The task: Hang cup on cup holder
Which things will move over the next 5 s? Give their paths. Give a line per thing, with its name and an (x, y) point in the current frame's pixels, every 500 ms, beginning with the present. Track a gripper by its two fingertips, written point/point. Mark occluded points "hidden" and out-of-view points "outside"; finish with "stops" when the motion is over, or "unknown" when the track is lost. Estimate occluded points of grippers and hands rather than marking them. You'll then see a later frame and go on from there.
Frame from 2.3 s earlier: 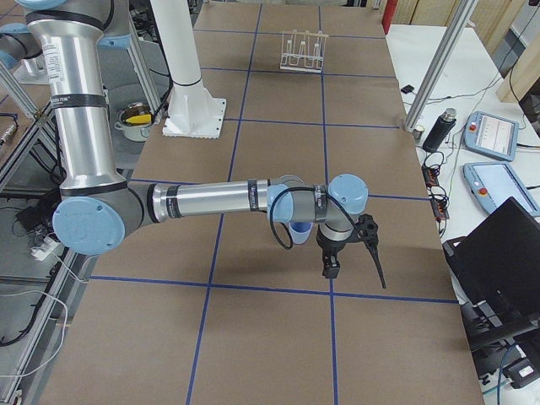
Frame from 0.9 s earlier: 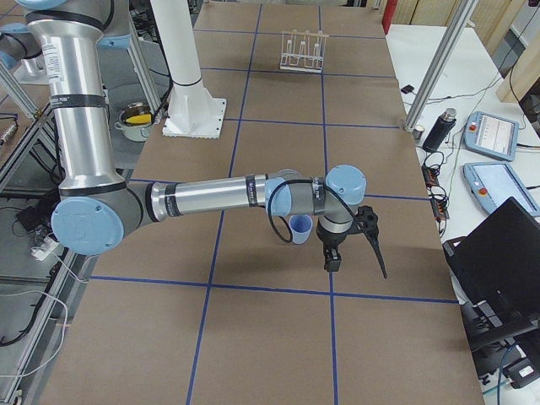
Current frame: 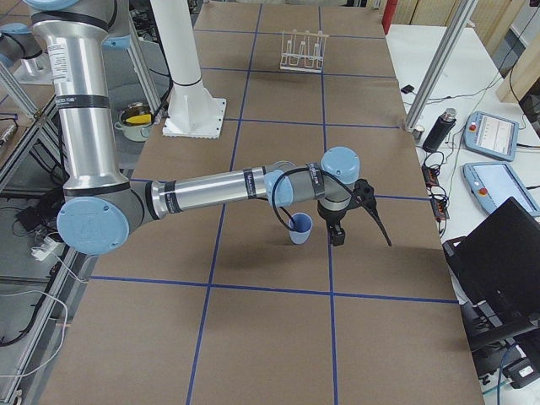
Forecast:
light blue cup: (300, 229) (300, 229) (300, 229) (300, 229) (299, 228) (299, 228) (299, 222) hidden hidden hidden (287, 83)
robot's left gripper: outside outside outside outside outside outside outside outside (314, 2)/(314, 5) (311, 19)/(314, 14) (300, 35)/(305, 24)
robot's right gripper: (323, 215)/(332, 241) (318, 201)/(328, 225) (308, 207)/(317, 230) (301, 218)/(310, 242) (297, 223)/(305, 246) (299, 235)/(302, 242) (301, 224)/(302, 226) (306, 183)/(306, 184) (311, 141)/(311, 142) (301, 115)/(301, 117) (289, 95)/(290, 96)

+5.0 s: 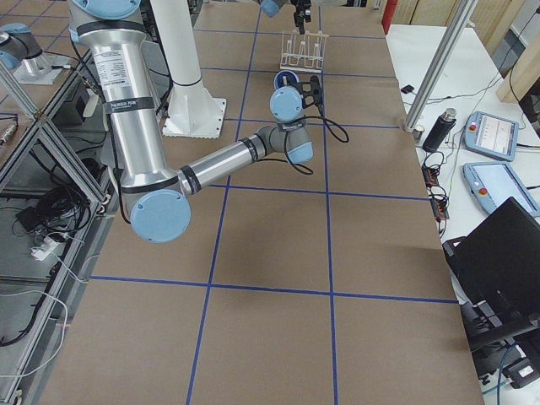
light blue cup: (287, 83) (277, 58) (272, 48) (269, 47) (266, 46) stops
robot's left gripper: (300, 35)/(305, 24) (283, 51)/(288, 36) (270, 46)/(277, 27) (269, 46)/(276, 26) (265, 51)/(272, 31) (262, 52)/(270, 33) (259, 51)/(267, 32) stops
robot's right gripper: (289, 95)/(290, 96) (282, 68)/(282, 69) (272, 57)/(273, 58) (269, 58)/(270, 59) (268, 56)/(268, 57) (267, 55)/(268, 56) stops

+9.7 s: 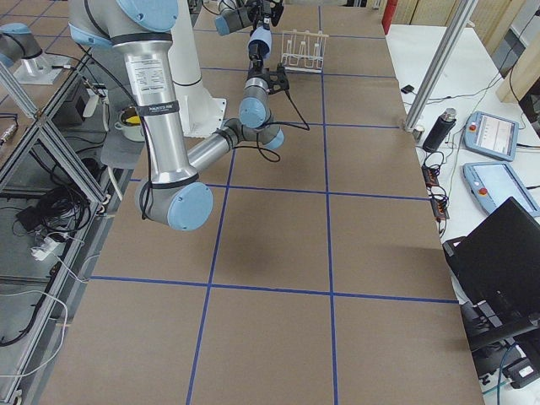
light blue cup: (261, 42) (264, 42) (273, 40) (284, 37) (295, 34) (304, 27) (309, 25) (313, 26) (317, 28) (319, 30) (321, 32)
robot's left gripper: (257, 46)/(263, 31) (258, 44)/(263, 29) (270, 46)/(275, 31) (285, 43)/(288, 32) (292, 28)/(293, 22) (300, 21)/(301, 21) (305, 13)/(305, 19) (306, 13)/(306, 21) (313, 16)/(313, 25) (322, 23)/(322, 32) (324, 25)/(323, 34)
robot's right gripper: (258, 48)/(265, 70) (261, 63)/(268, 85) (289, 88)/(295, 112) (325, 117)/(333, 142) (348, 151)/(359, 174) (349, 184)/(361, 206) (337, 209)/(348, 232) (321, 220)/(329, 244) (310, 230)/(317, 255) (309, 227)/(316, 252) (311, 224)/(318, 249)

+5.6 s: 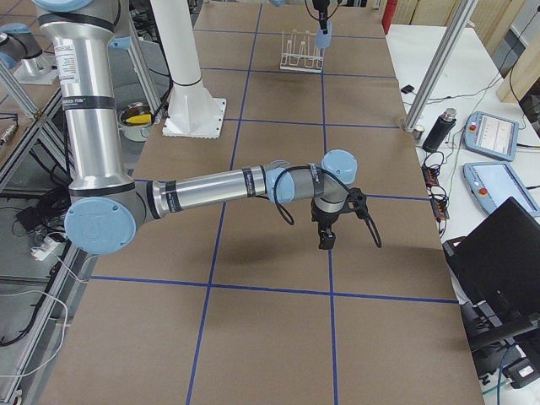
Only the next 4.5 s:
light blue cup: (323, 35) (320, 37) (318, 40) (318, 46) (315, 54) stops
robot's left gripper: (322, 27)/(321, 36) (319, 29)/(318, 38) (317, 32)/(316, 41) (317, 37)/(317, 47) (316, 35)/(314, 46) (321, 15)/(318, 25) outside/(315, 6) outside/(303, 2) stops
robot's right gripper: (314, 221)/(321, 246) (314, 221)/(321, 246) (314, 221)/(321, 246) (313, 223)/(320, 248) (314, 226)/(321, 251) (316, 229)/(323, 254) (310, 237)/(315, 264) (306, 242)/(308, 271) (302, 245)/(303, 275) (301, 242)/(301, 272)

